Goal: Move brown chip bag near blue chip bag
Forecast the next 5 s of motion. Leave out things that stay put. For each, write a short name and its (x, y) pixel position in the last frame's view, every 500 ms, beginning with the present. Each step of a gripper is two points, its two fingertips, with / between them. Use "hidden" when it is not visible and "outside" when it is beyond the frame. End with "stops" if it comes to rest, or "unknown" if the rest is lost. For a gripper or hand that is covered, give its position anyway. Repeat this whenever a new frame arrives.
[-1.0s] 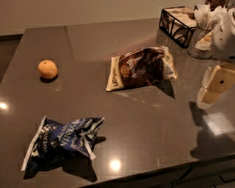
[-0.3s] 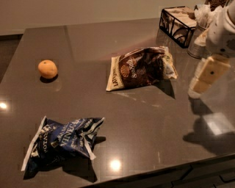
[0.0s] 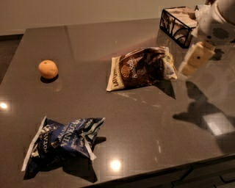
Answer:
brown chip bag: (141, 68) (141, 68) (139, 68) (136, 68) (135, 68) (134, 66) (132, 64) (127, 64) (120, 68) (119, 76) (133, 95)
robot gripper: (182, 78)/(192, 33) (166, 64)/(178, 34) (155, 61)/(167, 37) (146, 65)/(156, 43) (141, 69)/(149, 47) (140, 63)/(144, 52) (137, 56)/(140, 50) (133, 52)/(136, 47) (128, 54)/(131, 48) (126, 62)/(129, 56) (129, 73)/(128, 48)

